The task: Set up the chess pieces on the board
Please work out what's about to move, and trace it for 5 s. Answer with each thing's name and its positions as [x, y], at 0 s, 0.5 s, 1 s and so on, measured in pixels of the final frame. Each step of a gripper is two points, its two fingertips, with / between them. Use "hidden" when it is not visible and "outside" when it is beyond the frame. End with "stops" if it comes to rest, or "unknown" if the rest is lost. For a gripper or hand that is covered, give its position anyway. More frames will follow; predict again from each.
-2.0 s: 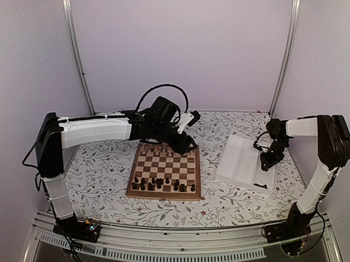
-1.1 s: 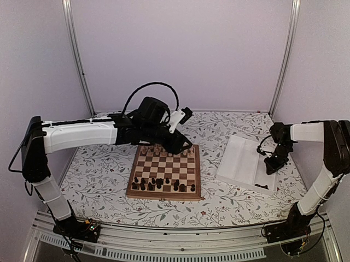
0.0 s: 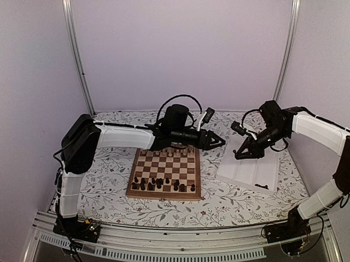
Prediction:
dark chess pawn: [235, 153] [233, 152] [232, 153] [227, 150] [203, 137] hidden hidden hidden hidden [185, 181] [185, 181]
robot's left gripper: [218, 141]/[224, 143] [230, 148]/[233, 148] [232, 150]/[234, 149] [229, 151]/[230, 151] [198, 135]/[199, 136] [188, 159]/[189, 160] [189, 169]/[190, 170] [188, 174]/[188, 176] [187, 178]/[187, 181] [186, 178]/[187, 182] [185, 174]/[188, 180]
robot's right gripper: [237, 157]/[237, 156] [234, 156]/[234, 154] [233, 157]/[234, 155] [233, 159]/[234, 154] [241, 162]/[244, 155] [242, 165]/[246, 158] [241, 164]/[245, 157] [240, 165]/[244, 158] [240, 166]/[244, 159] [240, 166]/[244, 159] [243, 161]/[248, 154]

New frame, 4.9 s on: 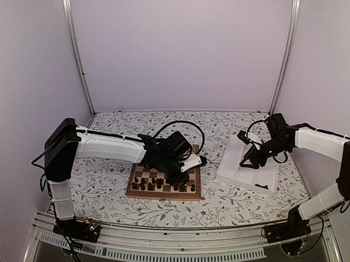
dark chess pawn: [265, 187] [265, 187] [265, 187] [265, 187] [264, 186] [261, 180] [261, 180] [261, 179] [260, 173] [258, 160] [245, 157]
robot's left gripper: [185, 176]/[187, 181] [191, 145]/[195, 155] [188, 123]/[199, 134] [186, 129]/[197, 139] [189, 129]/[200, 139] [189, 129]/[200, 138] [189, 131]/[199, 141] [191, 130]/[201, 140] [193, 133]/[202, 143] [207, 135]/[216, 141] [226, 144]/[233, 144]
robot's right gripper: [241, 165]/[245, 158] [266, 147]/[276, 136] [271, 174]/[273, 168] [271, 186]/[272, 178] [268, 190]/[270, 182] [267, 174]/[269, 167] [263, 178]/[265, 173] [262, 183]/[264, 180] [262, 178]/[263, 176] [259, 163]/[260, 161] [243, 162]/[243, 160]

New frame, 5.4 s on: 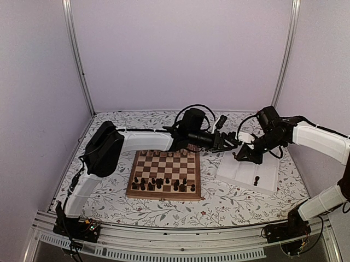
dark chess pawn: [235, 155] [234, 155] [232, 154] [229, 153] hidden hidden hidden hidden [191, 181] stops
robot's left gripper: [231, 148]/[236, 146] [233, 149]/[236, 147] [233, 150]/[235, 149] [221, 150]/[222, 150] [199, 149]/[200, 151] [196, 159]/[197, 161] [196, 170]/[196, 173] [195, 176]/[195, 179] [195, 180]/[195, 183] [194, 178]/[195, 184] [198, 161]/[200, 169]
robot's right gripper: [237, 160]/[238, 158] [235, 158]/[236, 156] [235, 157]/[235, 154] [239, 166]/[242, 156] [243, 161]/[249, 152] [242, 163]/[247, 154] [241, 165]/[246, 156] [241, 166]/[246, 157] [241, 166]/[246, 157] [241, 166]/[246, 157] [256, 144]/[269, 133]

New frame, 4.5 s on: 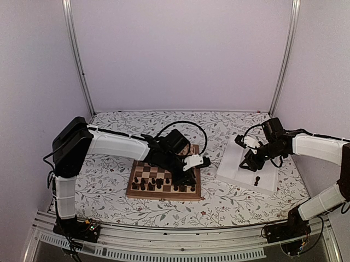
tall dark chess piece: [256, 181] [256, 181] [256, 181] [256, 181] [256, 181] [256, 181] [256, 181] [257, 181] [258, 178] [251, 154] [233, 141]
robot's left gripper: [194, 178]/[195, 184] [198, 163]/[199, 171] [206, 135]/[210, 144] [205, 133]/[210, 141] [204, 136]/[209, 144] [204, 136]/[209, 145] [203, 139]/[208, 148] [204, 141]/[209, 149] [204, 142]/[209, 151] [208, 141]/[213, 150] [220, 139]/[225, 147]
robot's right gripper: [240, 166]/[246, 157] [254, 144]/[267, 132] [267, 175]/[270, 166] [264, 175]/[262, 166] [260, 178]/[257, 169] [263, 173]/[259, 163] [263, 180]/[259, 171] [261, 183]/[257, 175] [262, 185]/[261, 181] [262, 164]/[261, 161] [234, 146]/[233, 144]

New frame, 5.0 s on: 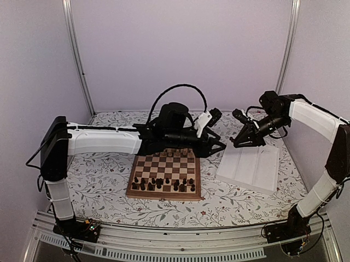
tall dark chess piece: [234, 141] [229, 144] [224, 149] [207, 157] [179, 169] hidden hidden [168, 186] stops
robot's left gripper: [220, 139]/[225, 147] [225, 141]/[229, 147] [226, 146]/[227, 148] [207, 151]/[208, 153] [174, 172]/[175, 175] [167, 178]/[168, 180] [167, 185]/[168, 187] [167, 184]/[168, 187] [167, 183]/[169, 186] [167, 184]/[169, 188] [162, 166]/[166, 174]
robot's right gripper: [235, 146]/[235, 143] [228, 148]/[227, 146] [228, 152]/[227, 149] [236, 148]/[235, 139] [254, 142]/[263, 131] [258, 152]/[268, 144] [256, 153]/[264, 146] stops

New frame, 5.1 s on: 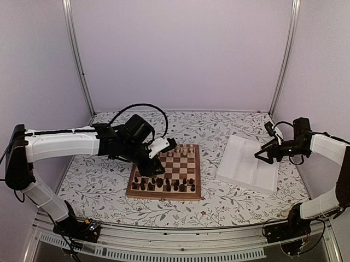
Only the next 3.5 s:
robot's left gripper: [159, 164]/[164, 172] [158, 170]/[162, 178] [159, 175]/[162, 181] [158, 180]/[160, 184] [158, 181]/[160, 184] [157, 182]/[158, 185] [157, 182]/[159, 186] [157, 160]/[161, 166]
robot's right gripper: [256, 155]/[262, 148] [256, 156]/[262, 149] [255, 156]/[262, 149] [255, 156]/[262, 149] [255, 157]/[262, 150] [255, 157]/[261, 150] [255, 157]/[261, 150] [259, 132]/[266, 124]

